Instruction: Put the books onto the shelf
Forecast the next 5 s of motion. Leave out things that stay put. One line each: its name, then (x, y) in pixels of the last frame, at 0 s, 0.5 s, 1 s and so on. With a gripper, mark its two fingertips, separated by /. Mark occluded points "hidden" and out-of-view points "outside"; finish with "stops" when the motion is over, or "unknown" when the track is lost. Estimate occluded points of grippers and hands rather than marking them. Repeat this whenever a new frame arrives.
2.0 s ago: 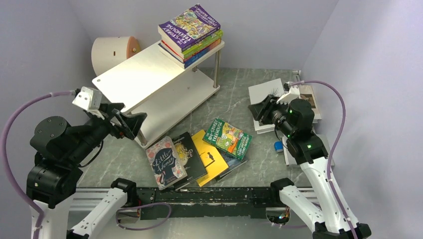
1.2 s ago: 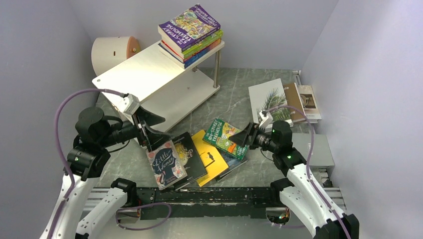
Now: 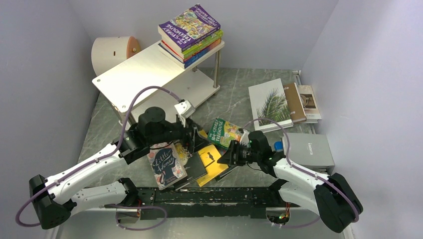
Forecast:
yellow book: (202, 157) (200, 154) (213, 127) (213, 120) (213, 115) (212, 112) (211, 109) (217, 97) (220, 65) (225, 65) (229, 65)
green Treehouse book: (231, 137) (232, 134) (238, 124) stops
robot's left gripper: (202, 128)/(211, 142) (199, 128)/(211, 138) (196, 131)/(209, 136) (191, 140)/(204, 135) (199, 121)/(207, 122) (198, 112)/(202, 114) (196, 111)/(199, 113) (206, 98)/(207, 99) (208, 69)/(208, 69) (210, 71)/(211, 70) (181, 60)/(185, 57)
robot's right gripper: (218, 161)/(224, 162) (218, 156)/(219, 156) (230, 131)/(230, 131) (230, 129)/(230, 129) (235, 130)/(235, 129) (239, 125)/(239, 124) (236, 125)/(236, 124) (240, 117)/(237, 112) (232, 102)/(225, 100) (236, 89)/(231, 89) (241, 83)/(241, 84)

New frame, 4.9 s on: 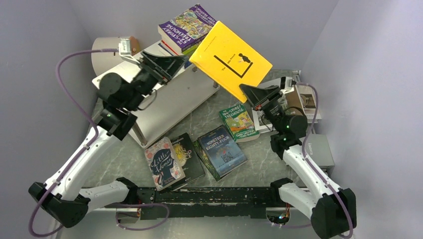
yellow book: (231, 62) (220, 82) (216, 92) (185, 72) (126, 70) (140, 70) (144, 77) stops
robot's left gripper: (183, 61)/(187, 57) (187, 76)/(190, 83) (189, 88)/(189, 89) (162, 72)/(162, 72) (111, 76)/(113, 75) (124, 75)/(133, 68) (94, 73)/(117, 59) (126, 61)/(150, 59) (127, 62)/(145, 61) (137, 62)/(149, 62) (147, 57)/(154, 58)
robot's right gripper: (240, 84)/(240, 84) (237, 100)/(236, 100) (235, 106)/(235, 105) (235, 92)/(233, 92) (235, 91)/(234, 94) (228, 99)/(228, 102) (221, 102)/(223, 106) (212, 107)/(217, 109) (187, 109)/(195, 109) (173, 107)/(180, 106) (162, 105)/(165, 104)

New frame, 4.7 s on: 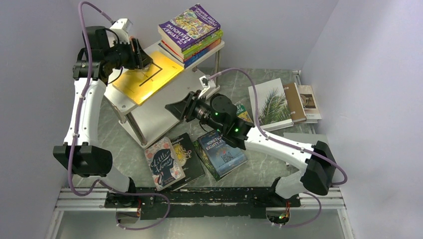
robot's left gripper: (144, 59)/(153, 60) (147, 55)/(155, 57) (142, 54)/(154, 55) (146, 56)/(154, 57) (144, 54)/(155, 55) (145, 55)/(153, 55) (145, 54)/(153, 55) (132, 48)/(148, 49) (114, 77)/(135, 78) (133, 89)/(150, 97) (140, 93)/(155, 101)
robot's right gripper: (166, 106)/(171, 104) (158, 102)/(162, 101) (153, 95)/(157, 94) (154, 95)/(156, 95) (153, 97)/(160, 96) (154, 90)/(157, 89) (156, 87)/(159, 87) (193, 81)/(201, 82) (216, 110)/(228, 112) (205, 136)/(219, 136) (196, 153)/(207, 154)

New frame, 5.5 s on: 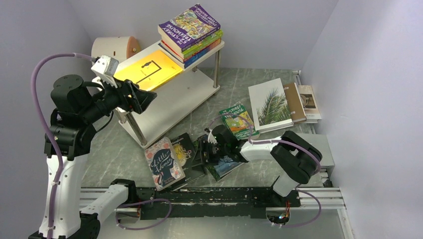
black Moon and Sixpence book: (180, 161) (188, 152) (204, 132) (206, 118) (195, 111) (188, 111) (186, 103) (180, 66) (182, 56) (189, 59) (194, 64)
robot's left gripper: (139, 86)/(155, 93) (139, 85)/(156, 92) (141, 82)/(157, 89) (151, 79)/(164, 85) (170, 85)/(177, 94) (174, 94)/(176, 101) (174, 95)/(175, 97) (156, 57)/(157, 58) (157, 47)/(158, 47) (166, 61)/(167, 64) (174, 72)/(176, 79)
robot's right gripper: (191, 165)/(199, 166) (195, 162)/(196, 163) (215, 143)/(216, 143) (219, 133)/(220, 133) (212, 124)/(212, 122) (208, 125)/(207, 123) (206, 119)/(205, 109) (211, 94)/(212, 84) (199, 90)/(195, 84) (205, 80)/(204, 79) (217, 79)/(216, 78)

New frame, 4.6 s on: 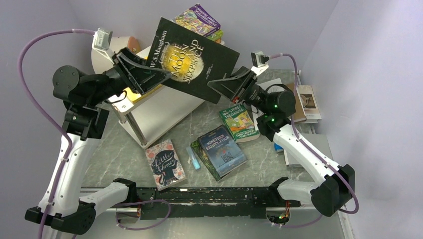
black Moon and Sixpence book: (192, 61) (195, 65) (198, 69) (180, 67) (124, 64) (133, 61) (143, 66) (144, 69) stops
robot's left gripper: (169, 67)/(171, 72) (175, 72)/(178, 78) (179, 75)/(179, 76) (165, 68)/(166, 68) (110, 69)/(113, 68) (128, 64)/(130, 62) (125, 68)/(135, 59) (94, 65)/(114, 52) (104, 61)/(128, 52) (90, 67)/(113, 57) (93, 75)/(111, 65)
robot's right gripper: (209, 81)/(208, 80) (219, 78)/(219, 77) (218, 83)/(217, 82) (220, 74)/(221, 73) (225, 75)/(227, 73) (224, 77)/(226, 77) (223, 77)/(224, 77) (222, 78)/(224, 78) (198, 78)/(206, 78) (179, 69)/(188, 69) (174, 65)/(183, 64)

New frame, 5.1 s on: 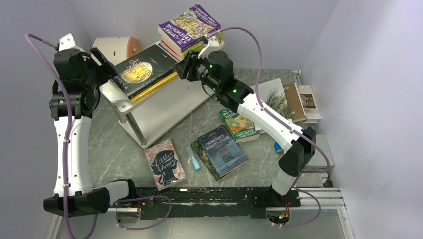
robot's left gripper: (95, 75)/(112, 66) (101, 72)/(110, 68) (101, 73)/(113, 67) (104, 69)/(116, 64) (108, 67)/(116, 64) (110, 68)/(118, 65) (95, 70)/(115, 61) (100, 80)/(119, 72) (112, 78)/(117, 76) (107, 79)/(122, 74) (143, 87)/(157, 94)
robot's right gripper: (174, 65)/(182, 65) (173, 65)/(178, 64) (172, 65)/(177, 65) (172, 66)/(177, 65) (173, 67)/(178, 66) (175, 67)/(180, 67) (173, 66)/(185, 65) (176, 73)/(183, 72) (176, 72)/(182, 71) (190, 84)/(200, 83) (233, 124)/(246, 127)

